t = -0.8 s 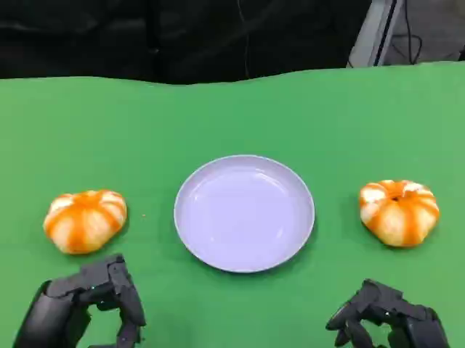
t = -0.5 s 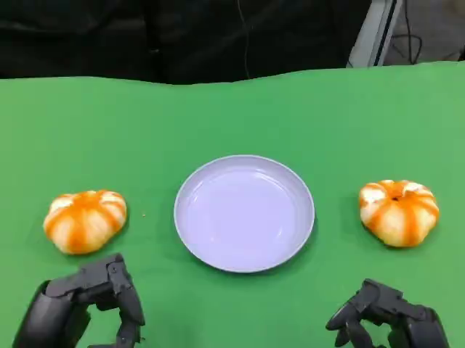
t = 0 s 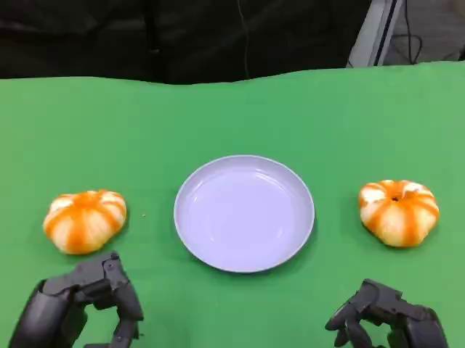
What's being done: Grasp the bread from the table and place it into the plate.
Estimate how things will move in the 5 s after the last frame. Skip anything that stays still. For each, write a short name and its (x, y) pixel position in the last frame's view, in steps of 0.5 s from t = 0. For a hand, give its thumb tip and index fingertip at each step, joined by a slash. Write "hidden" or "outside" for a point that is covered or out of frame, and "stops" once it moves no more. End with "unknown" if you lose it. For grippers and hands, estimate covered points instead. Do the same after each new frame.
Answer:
orange-striped bread bun: (86, 221) (86, 221) (86, 221) (86, 221) (87, 219) (88, 216) (90, 214) (98, 211) (106, 203) (157, 181) (214, 175)
left robot hand: (137, 328)/(142, 318) (142, 293)/(155, 227) (121, 262)/(134, 186) (109, 248)/(123, 177) (105, 242)/(117, 182) (102, 236)/(112, 187) (101, 233)/(110, 193) (109, 236)/(116, 200) (116, 232)/(122, 197) (163, 211)/(171, 175) (216, 205)/(227, 169)
right robot hand: (347, 323)/(326, 327) (341, 322)/(320, 327) (340, 322)/(320, 328) stops

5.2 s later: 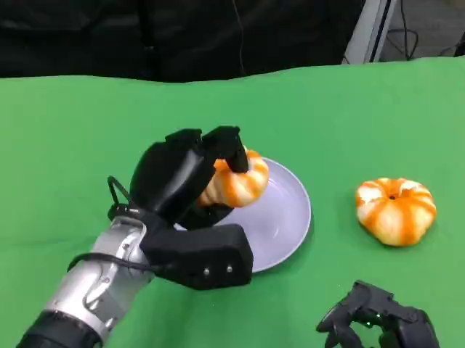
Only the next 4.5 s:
orange-striped bread bun: (230, 178) (230, 182) (234, 207) (234, 205) stops
lavender plate: (244, 213) (244, 213) (244, 213) (243, 206) (241, 200) stops
left robot hand: (232, 208)/(243, 172) (233, 210)/(244, 175) (228, 231)/(253, 199) (224, 232)/(255, 192) (220, 228)/(254, 176) (209, 229)/(246, 164) (200, 228)/(218, 172) (157, 270)/(169, 239) (136, 301)/(143, 280) (134, 310)/(139, 289)

